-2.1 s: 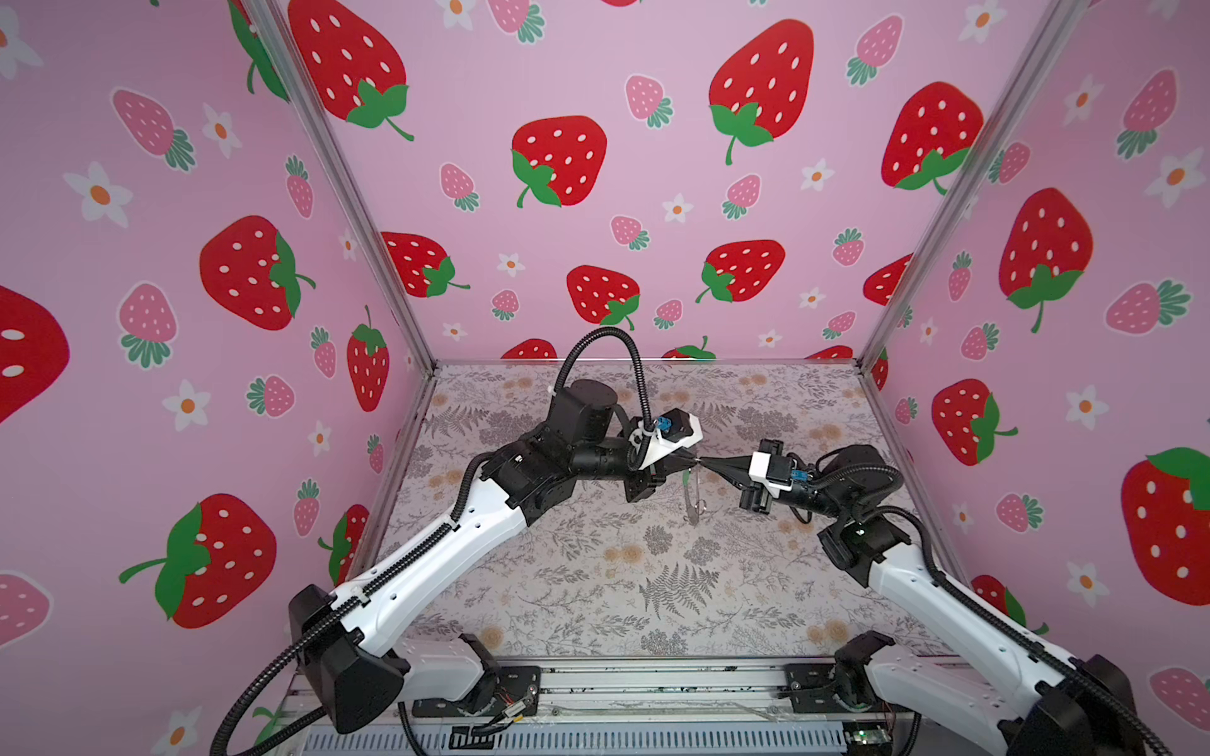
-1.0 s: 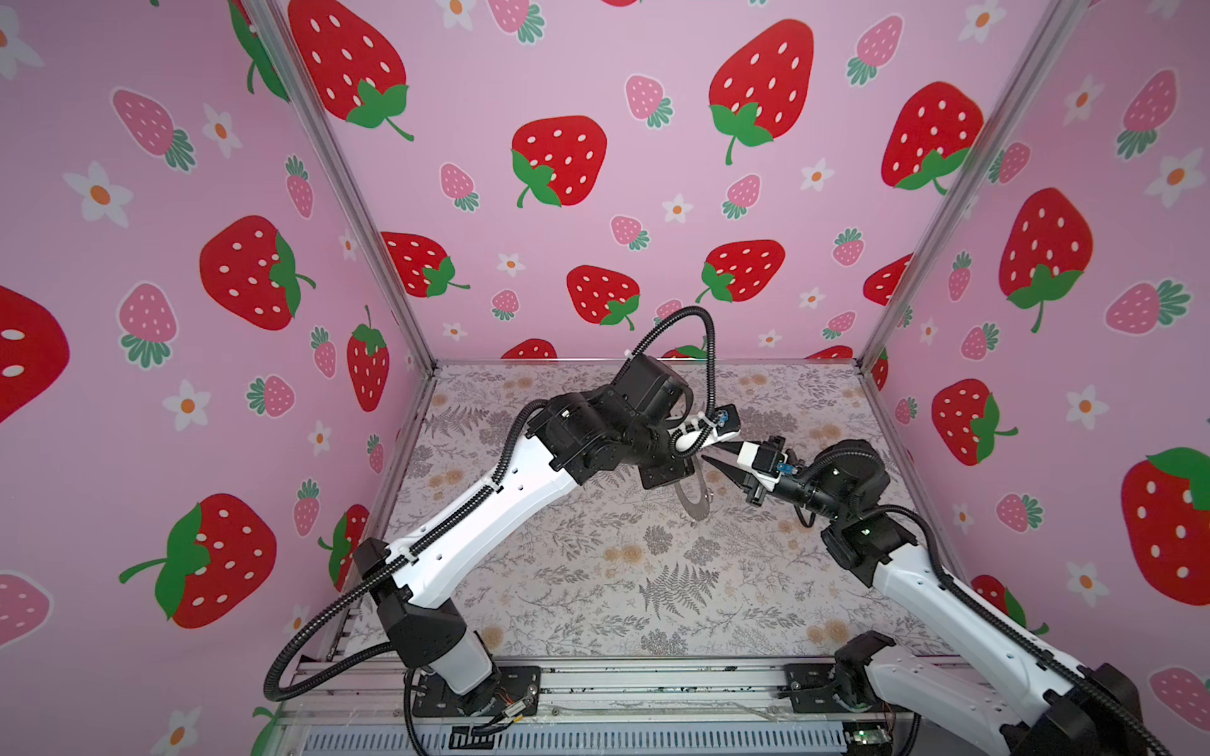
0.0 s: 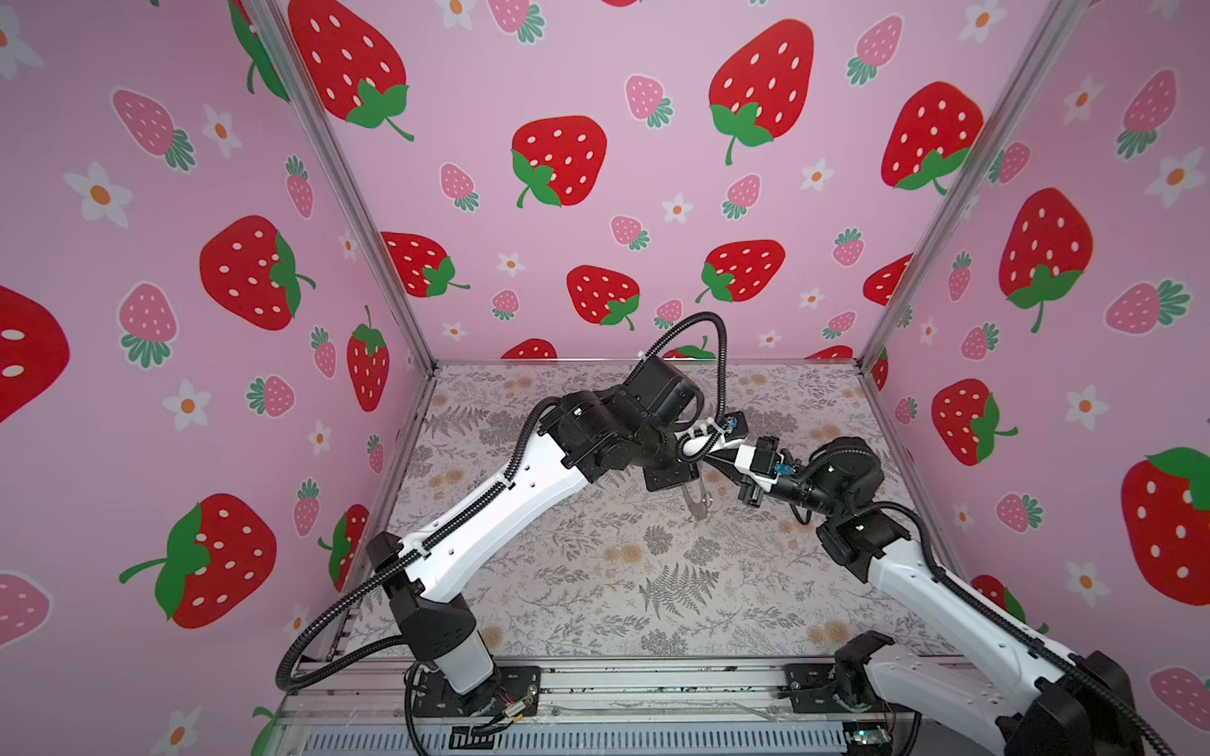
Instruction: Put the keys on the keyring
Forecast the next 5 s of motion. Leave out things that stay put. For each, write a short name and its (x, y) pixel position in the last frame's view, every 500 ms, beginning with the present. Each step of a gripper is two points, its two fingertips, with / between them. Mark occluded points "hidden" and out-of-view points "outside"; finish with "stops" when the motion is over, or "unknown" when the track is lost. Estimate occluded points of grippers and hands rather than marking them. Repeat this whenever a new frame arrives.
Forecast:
key with green tag: hidden hidden (687, 459) (694, 456) (699, 455) (696, 460) (694, 466) (689, 472) stops

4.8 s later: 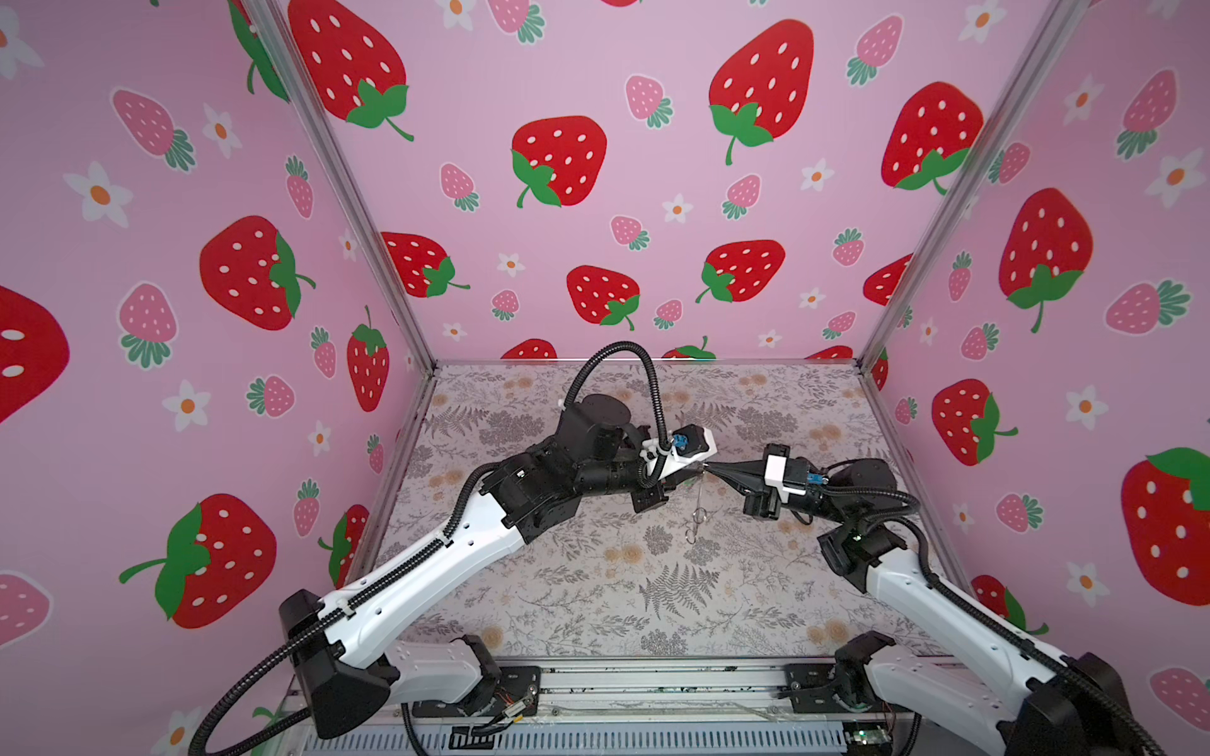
large metal keyring: (698, 501) (699, 501) (695, 501) (695, 501) (689, 478) stops
robot's left gripper: (697, 459)/(700, 472) (688, 451)/(693, 468) (694, 461)/(697, 472) (697, 467)/(697, 467) (690, 446)/(690, 446) (689, 441)/(689, 441) (686, 449)/(686, 449) stops
robot's right gripper: (706, 464)/(706, 464) (706, 465)/(706, 465) (706, 466)/(706, 466) (705, 465)/(705, 465) (711, 447)/(715, 437) (702, 451)/(704, 444) stops

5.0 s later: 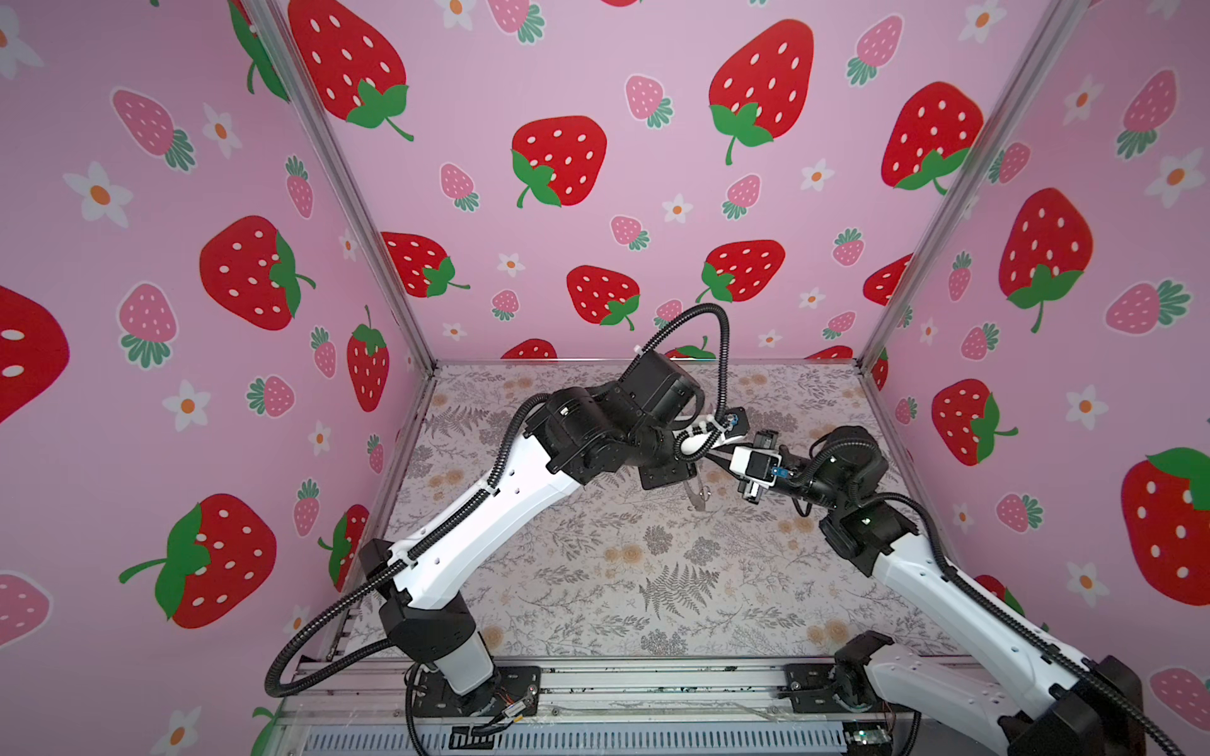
large metal keyring: (692, 480) (687, 475) (681, 471) (685, 473) (689, 473) (691, 471) (682, 475) (673, 480) (673, 495) (720, 492) (701, 498)
key with green tag: hidden hidden (681, 448) (682, 445) (684, 445) (682, 451) (678, 452) hidden hidden (715, 484) (660, 500)
robot's left gripper: (689, 452)/(689, 452) (687, 444)/(690, 457) (653, 433)/(665, 455) (674, 436)/(684, 453) (685, 442)/(687, 445) (689, 452)/(690, 453) (684, 455)/(685, 456) (673, 450)/(673, 451) (670, 468)/(670, 469) (723, 474)/(724, 475) (668, 495)/(669, 496)
robot's right gripper: (696, 448)/(698, 443) (697, 447)/(697, 446) (695, 439)/(695, 439) (695, 433)/(695, 433) (697, 432)/(697, 432) (698, 434)/(698, 434) (697, 442)/(697, 442) (692, 451)/(692, 451) (687, 467)/(692, 452) (757, 449)/(781, 433) (749, 458)/(770, 442)

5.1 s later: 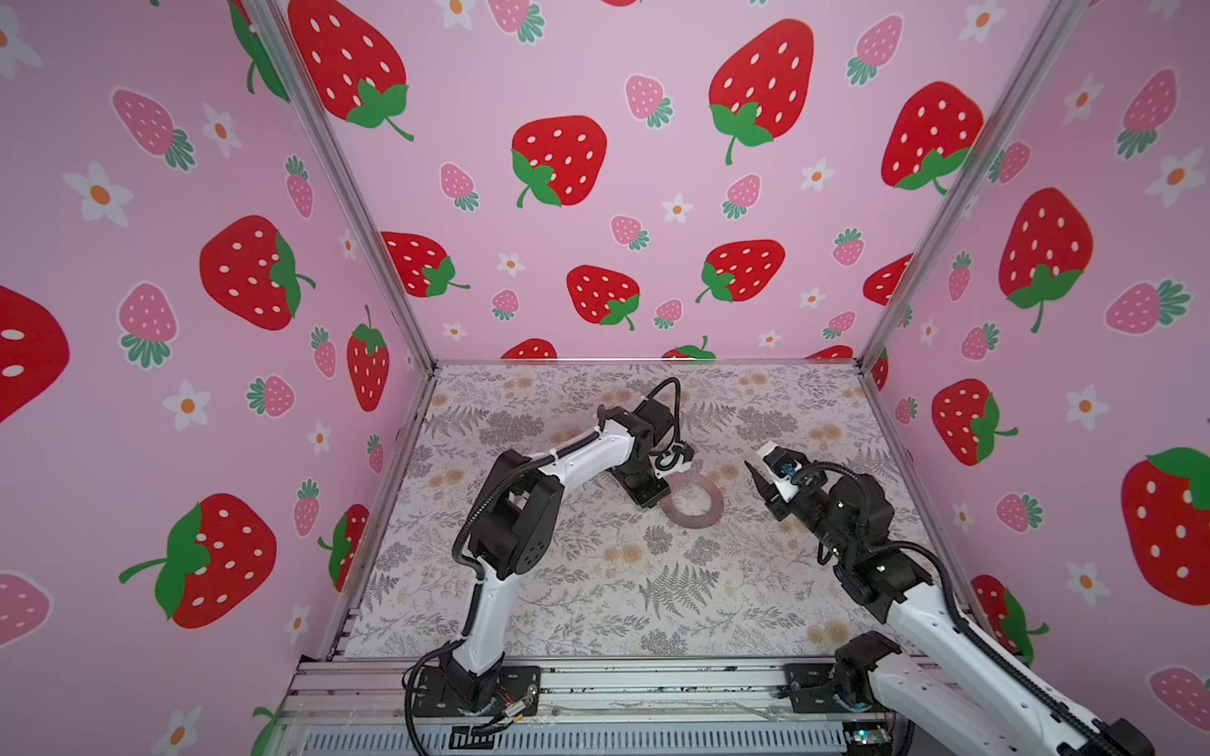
large metal keyring: (692, 501) (669, 501) (667, 501) (667, 501) (667, 501) (667, 501) (667, 501) (664, 499) (649, 503) (649, 513) (650, 515)
key with green tag: (647, 505) (622, 507) (616, 507) (616, 507) (616, 507) (616, 507) (616, 507) (614, 505) hidden hidden hidden
robot's left gripper: (653, 505)/(654, 505) (621, 510)/(621, 511) (608, 508)/(614, 516) (597, 454)/(625, 480) (601, 452)/(638, 472) (573, 456)/(614, 470) (564, 454)/(606, 467) (564, 461)/(604, 475) (568, 462)/(606, 477) (580, 463)/(606, 490) (601, 475)/(616, 501)
robot's right gripper: (747, 461)/(767, 444) (739, 467)/(758, 450) (739, 469)/(757, 452) (719, 489)/(728, 478) (681, 531)/(685, 520) (655, 537)/(657, 526) (654, 535)/(656, 528) (654, 532)/(655, 529) (655, 529)/(655, 529) (653, 506)/(653, 506) (655, 498)/(655, 498)

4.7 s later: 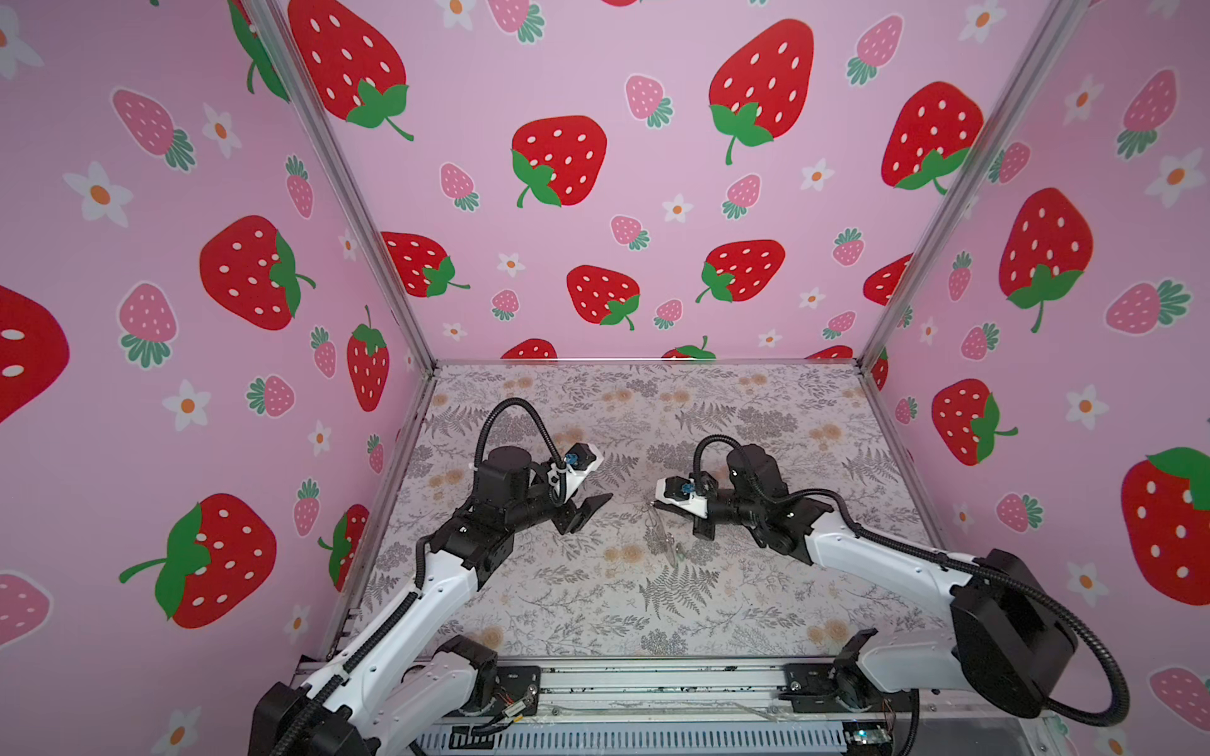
large metal keyring: (654, 520) (646, 511) (643, 508) (659, 524) (653, 524) (646, 526) (642, 529) (628, 521) (565, 480) (529, 443) (512, 432)
robot's left gripper: (589, 467)/(609, 495) (612, 477)/(625, 502) (631, 486)/(638, 504) (638, 490)/(641, 501) (642, 493)/(643, 500) (644, 492)/(646, 499) (647, 495)/(647, 498) (639, 496)/(639, 496) (566, 456)/(566, 456) (503, 423)/(503, 423) (482, 423)/(483, 423)
robot's right gripper: (654, 504)/(654, 504) (654, 494)/(654, 494) (652, 494)/(652, 494) (652, 494)/(652, 494) (652, 494)/(652, 494) (652, 495)/(652, 495) (651, 496)/(651, 496) (650, 495)/(651, 474) (625, 488)/(628, 477) (552, 481)/(557, 470) (520, 496)/(527, 484)

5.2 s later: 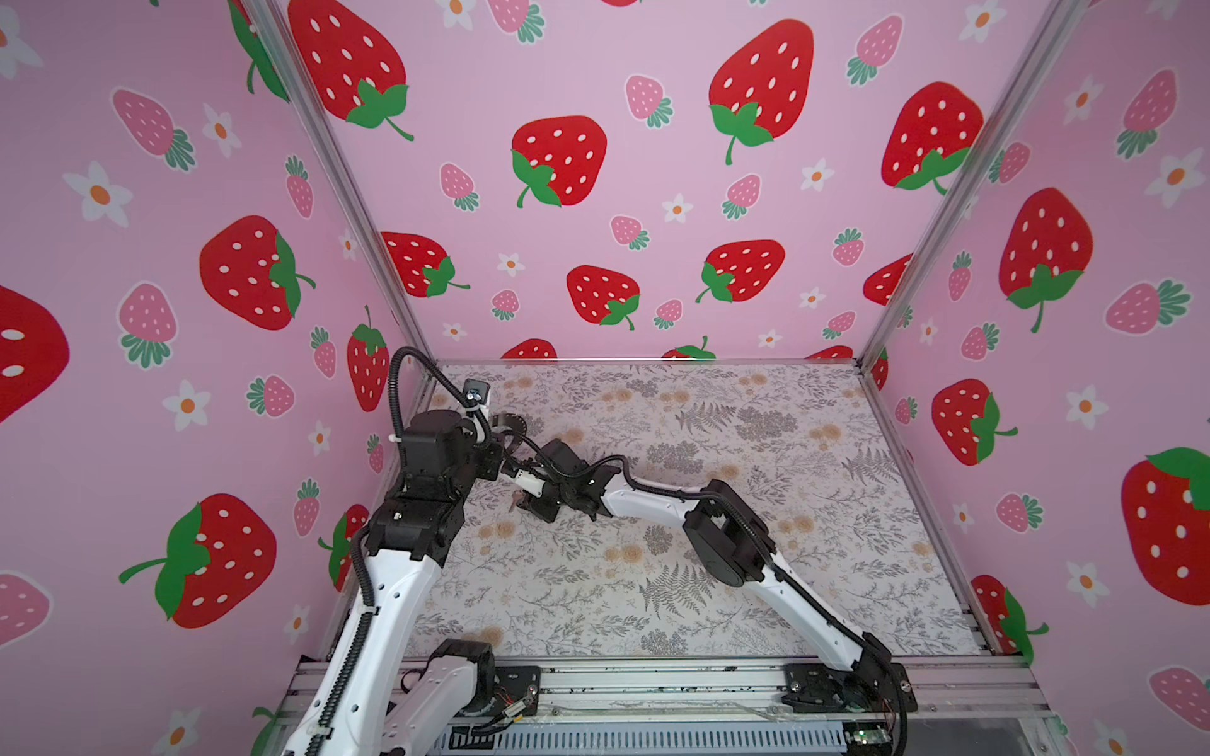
large metal keyring: (509, 431) (513, 447) (509, 455) (537, 473) (552, 476) (559, 475) stops
key with green tag: hidden hidden (529, 465) (559, 492) (567, 505) (576, 506) (583, 504) (581, 508) (578, 511) (580, 509) (585, 504)
key with black tag: (527, 499) hidden hidden (618, 535) hidden hidden hidden hidden hidden hidden hidden
robot's left gripper: (480, 425)/(481, 425) (481, 429)/(482, 429) (491, 432)/(491, 432) (525, 454)/(525, 454) (544, 460)/(544, 460) (550, 459)/(551, 459) (556, 460)/(556, 460) stops
robot's right gripper: (517, 503)/(523, 491) (540, 508)/(543, 499) (619, 534)/(622, 523) (632, 527)/(637, 515) (630, 542)/(631, 534) (628, 543)/(628, 535) (627, 540)/(627, 531) stops

